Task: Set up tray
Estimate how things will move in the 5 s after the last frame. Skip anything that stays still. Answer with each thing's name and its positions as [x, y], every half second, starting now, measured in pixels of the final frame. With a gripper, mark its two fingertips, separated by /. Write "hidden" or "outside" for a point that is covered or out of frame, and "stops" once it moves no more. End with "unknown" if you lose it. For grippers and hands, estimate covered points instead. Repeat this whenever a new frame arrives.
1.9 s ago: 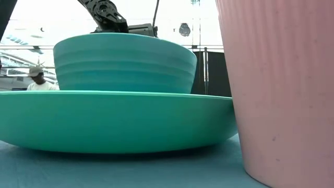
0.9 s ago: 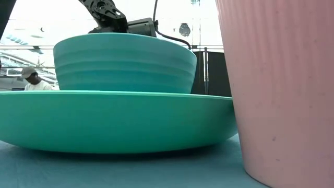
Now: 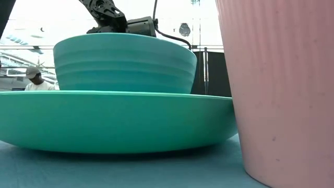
pink cup: [291, 88] [298, 88] [302, 88] stops
robot's left gripper: [124, 122]/[121, 121] [124, 122]/[120, 120] [125, 119]/[119, 116] [123, 107]/[117, 103] [132, 64]/[130, 62] [120, 23]/[120, 23] [99, 31]/[99, 31] [84, 35]/[84, 35] [77, 47]/[77, 47] [74, 48]/[74, 48] [76, 49]/[73, 48]

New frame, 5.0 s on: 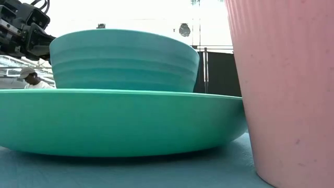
robot's left gripper: [76, 49]/[73, 48] [77, 43]/[74, 41] stops

